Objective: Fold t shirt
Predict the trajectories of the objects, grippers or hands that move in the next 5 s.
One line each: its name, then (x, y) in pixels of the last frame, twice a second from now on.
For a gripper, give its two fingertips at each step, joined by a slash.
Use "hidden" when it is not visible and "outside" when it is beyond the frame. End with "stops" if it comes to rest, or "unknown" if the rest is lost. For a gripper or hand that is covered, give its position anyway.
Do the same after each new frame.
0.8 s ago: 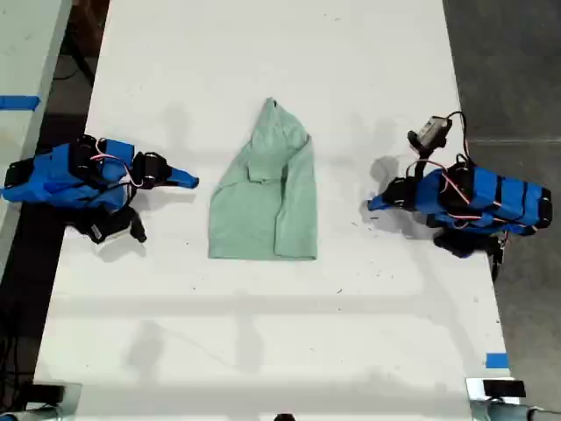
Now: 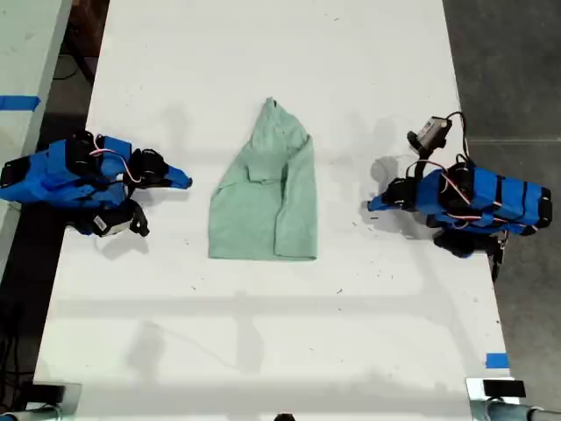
robot's left gripper: (191, 182)/(191, 182) (210, 207)/(226, 207) (218, 210)/(221, 210) (244, 199)/(244, 199) (277, 206)/(285, 208) (265, 185)/(266, 185) (216, 188)/(216, 188) (202, 187)/(202, 187) stops

